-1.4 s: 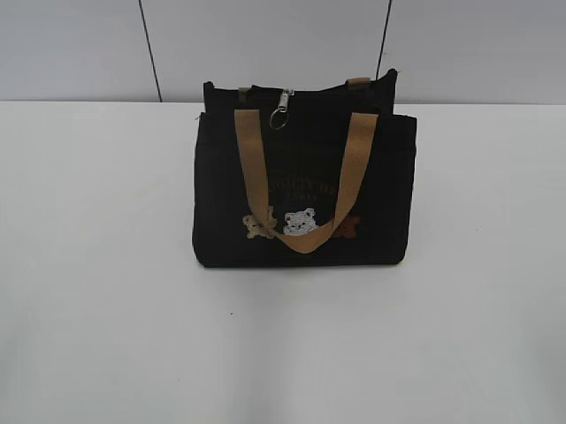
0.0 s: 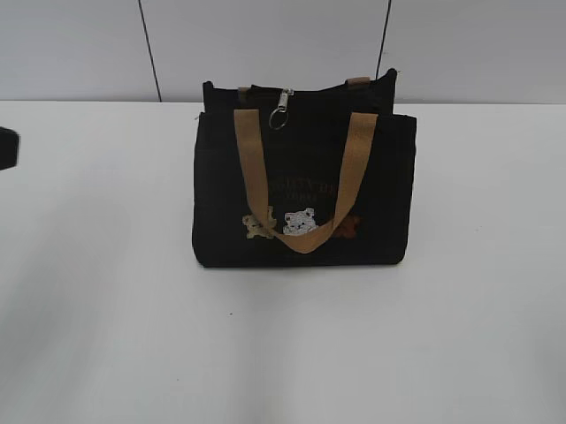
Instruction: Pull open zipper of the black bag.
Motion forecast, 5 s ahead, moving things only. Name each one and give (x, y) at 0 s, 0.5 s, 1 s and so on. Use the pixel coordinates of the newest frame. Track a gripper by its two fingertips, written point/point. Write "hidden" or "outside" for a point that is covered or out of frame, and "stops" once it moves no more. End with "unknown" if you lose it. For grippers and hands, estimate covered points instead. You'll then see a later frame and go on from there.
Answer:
left gripper: (18, 156)/(18, 137) (83, 164)/(80, 148) (147, 171)/(142, 159) (212, 179)/(204, 170) (215, 180)/(208, 173) stops
right gripper: outside outside outside outside outside outside (448, 182)/(453, 155) (315, 142)/(323, 117) (280, 138)/(285, 119) (271, 135)/(275, 123) (270, 131)/(272, 122)

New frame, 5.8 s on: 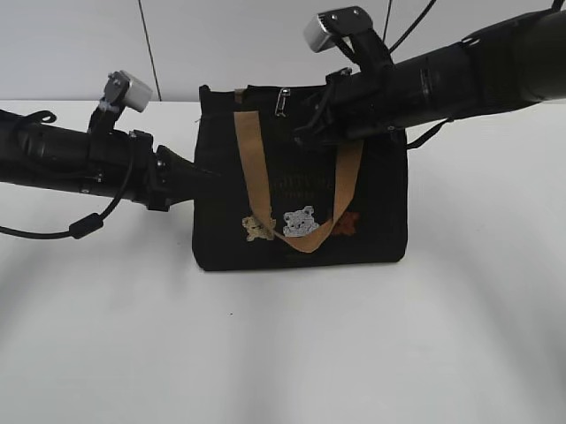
silver zipper pull with ring: (281, 107) (332, 99) (383, 91) (412, 87) hidden hidden hidden hidden hidden hidden hidden
left gripper: (218, 183)/(212, 177) (218, 183)/(212, 177) (218, 184)/(212, 177) (219, 185)/(212, 178) (200, 194)/(197, 182) (134, 214)/(126, 189) (76, 228)/(45, 188) outside outside outside outside
right gripper: (275, 126)/(277, 118) (332, 114)/(332, 106) (390, 102)/(388, 93) (421, 95)/(418, 84) (414, 89)/(409, 75) (425, 118)/(419, 100) (460, 180)/(454, 162) outside outside outside outside

